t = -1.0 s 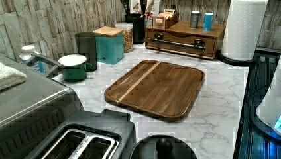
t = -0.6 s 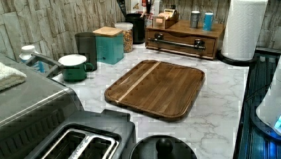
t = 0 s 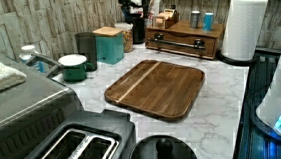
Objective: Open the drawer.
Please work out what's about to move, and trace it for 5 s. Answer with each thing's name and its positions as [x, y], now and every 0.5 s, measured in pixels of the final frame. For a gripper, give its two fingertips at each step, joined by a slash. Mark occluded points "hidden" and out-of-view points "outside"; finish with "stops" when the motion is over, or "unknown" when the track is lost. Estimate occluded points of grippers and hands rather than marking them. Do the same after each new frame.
black robot gripper: [129, 23]/[144, 19] [134, 26]/[146, 20] [151, 28]/[162, 22] [158, 37]/[168, 29] [166, 47]/[174, 37] [160, 45]/[168, 37] [162, 45]/[171, 36] [162, 47]/[170, 38] [163, 50]/[172, 41] [166, 52]/[176, 43] [166, 53]/[176, 44]

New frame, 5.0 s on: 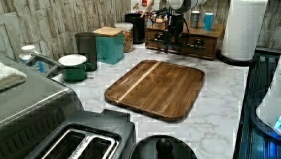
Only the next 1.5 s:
wooden drawer with metal bar handle: [183, 40] [181, 41] [177, 45] [174, 48]
black robot gripper: [166, 53]/[176, 44] [162, 56]/[171, 48] [155, 60]/[166, 52] [150, 63]/[162, 55]

